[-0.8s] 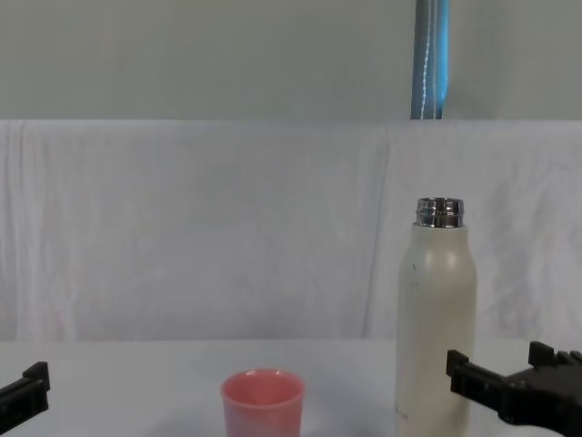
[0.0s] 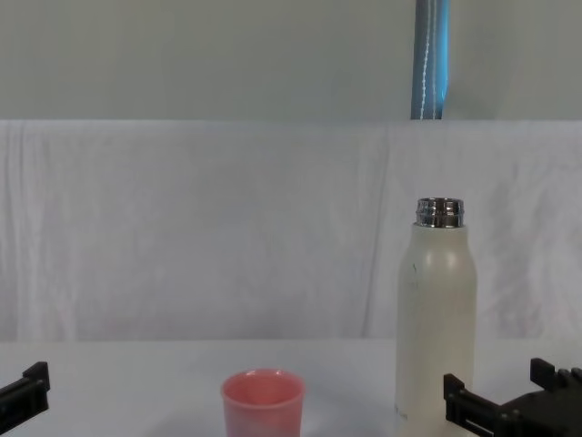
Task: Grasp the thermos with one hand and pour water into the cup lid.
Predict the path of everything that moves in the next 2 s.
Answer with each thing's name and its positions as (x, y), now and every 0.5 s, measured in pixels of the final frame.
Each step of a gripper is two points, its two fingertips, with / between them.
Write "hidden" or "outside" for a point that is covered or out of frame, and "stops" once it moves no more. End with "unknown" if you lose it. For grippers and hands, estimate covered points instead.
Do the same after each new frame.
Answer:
robot's right gripper: (448, 374)/(531, 362) (478, 359)/(565, 348) (495, 364)/outside (473, 367)/(562, 354) (469, 372)/(557, 360)

